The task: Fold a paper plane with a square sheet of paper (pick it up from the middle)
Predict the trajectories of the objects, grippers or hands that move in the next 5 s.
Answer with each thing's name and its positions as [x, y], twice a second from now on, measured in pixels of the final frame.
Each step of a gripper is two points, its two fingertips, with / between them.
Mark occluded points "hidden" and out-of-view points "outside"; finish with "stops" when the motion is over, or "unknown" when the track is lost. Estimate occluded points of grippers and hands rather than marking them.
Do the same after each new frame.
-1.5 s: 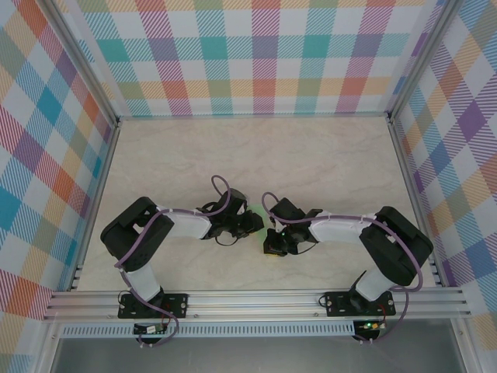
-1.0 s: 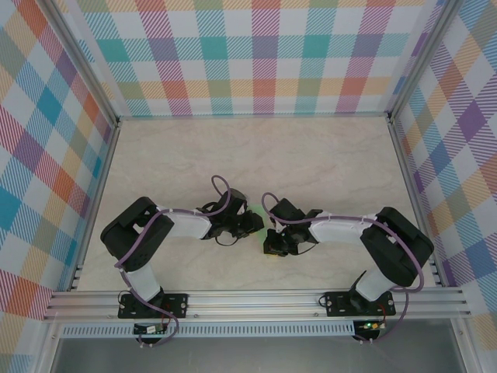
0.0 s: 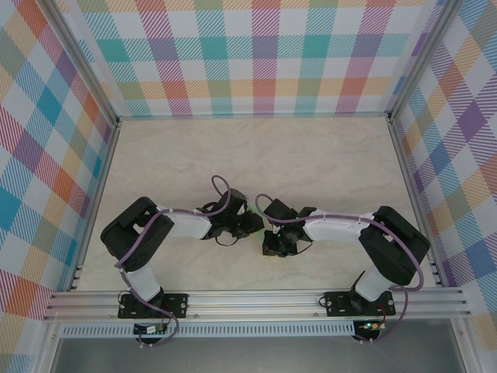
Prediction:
robot's right gripper: [266, 254]/[269, 255] [268, 255]/[270, 255] [266, 247]/[267, 248] [259, 249]/[259, 249] [268, 256]/[269, 256] [265, 247]/[266, 247] [259, 241]/[260, 241] [268, 247]/[268, 247] [271, 250]/[271, 250] stops

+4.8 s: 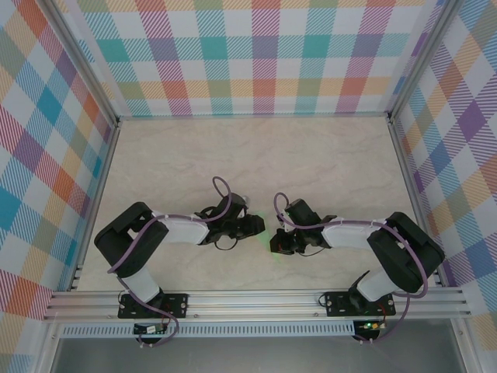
robot's left gripper: [256, 229]/[263, 227] [248, 222]/[255, 219] [236, 211]/[244, 208] [249, 210]/[257, 207] [259, 228]/[266, 226] stops
robot's right gripper: [271, 250]/[271, 251] [271, 251]/[271, 251] [270, 250]/[271, 251] [270, 250]/[271, 250] [270, 250]/[271, 250] [264, 242]/[266, 243] [264, 248]/[266, 249] [272, 258]/[274, 259] [277, 259]/[281, 260] [263, 240]/[266, 241] [263, 244]/[266, 245]

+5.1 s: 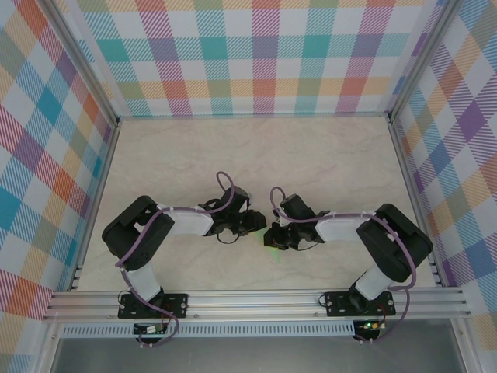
robot's left gripper: [258, 227]/[264, 225] [248, 217]/[255, 214] [230, 207]/[238, 203] [226, 217]/[237, 210] [240, 226]/[251, 221] [249, 223]/[258, 218] [253, 223]/[262, 219] [248, 218]/[261, 213] [243, 226]/[258, 223] [243, 227]/[257, 224] [239, 230]/[250, 227]
robot's right gripper: [264, 245]/[266, 246] [265, 246]/[266, 246] [264, 246]/[265, 247] [260, 245]/[262, 246] [257, 244]/[259, 245] [257, 243]/[260, 244] [257, 242]/[261, 244] [289, 234]/[298, 240] [288, 239]/[299, 244] [278, 239]/[289, 244] [269, 239]/[280, 244]

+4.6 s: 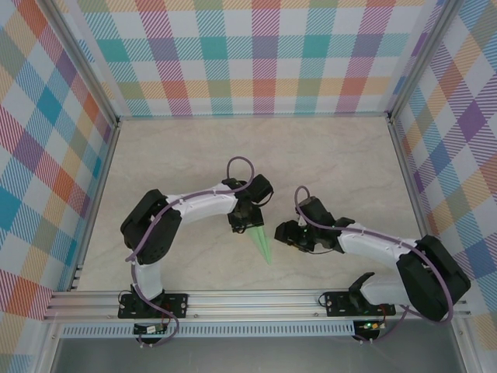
green folded paper plane: [257, 232] [258, 232] [258, 232] [258, 232] [257, 232] [257, 232] [257, 232] [256, 230] [258, 221] [262, 213] [263, 212]
robot's left gripper: [242, 228]/[256, 225] [239, 231]/[249, 228] [239, 231]/[248, 229] [238, 231]/[247, 229] [237, 231]/[245, 228] [235, 231]/[244, 229] [235, 231]/[243, 229] [233, 232]/[242, 230] [220, 226]/[229, 223] [202, 228]/[211, 223] [199, 231]/[208, 226]
robot's right gripper: [276, 237]/[287, 243] [266, 237]/[278, 242] [259, 237]/[272, 241] [255, 241]/[265, 243] [253, 241]/[260, 242] [252, 242]/[262, 242] [251, 243]/[262, 242] [253, 240]/[259, 240] [257, 233]/[257, 233] [263, 221]/[264, 221] [262, 223]/[265, 223]

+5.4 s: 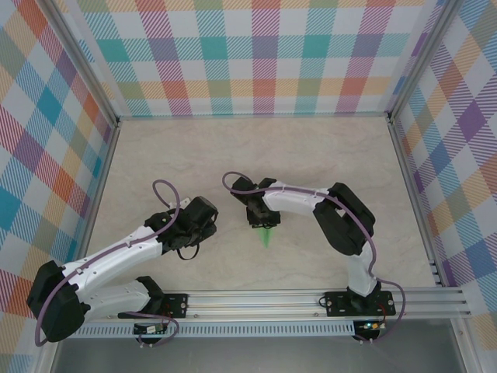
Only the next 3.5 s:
robot's left gripper: [199, 231]/[208, 226] [199, 233]/[208, 227] [198, 232]/[208, 227] [199, 230]/[209, 224] [166, 217]/[194, 206] [128, 210]/[156, 198] [142, 197]/[169, 190] [151, 187]/[178, 183]
robot's right gripper: [260, 224]/[268, 223] [259, 225]/[270, 224] [257, 224]/[271, 223] [251, 217]/[269, 215] [303, 173]/[329, 176] [335, 194]/[362, 196] [325, 181]/[352, 180] [327, 180]/[353, 180]

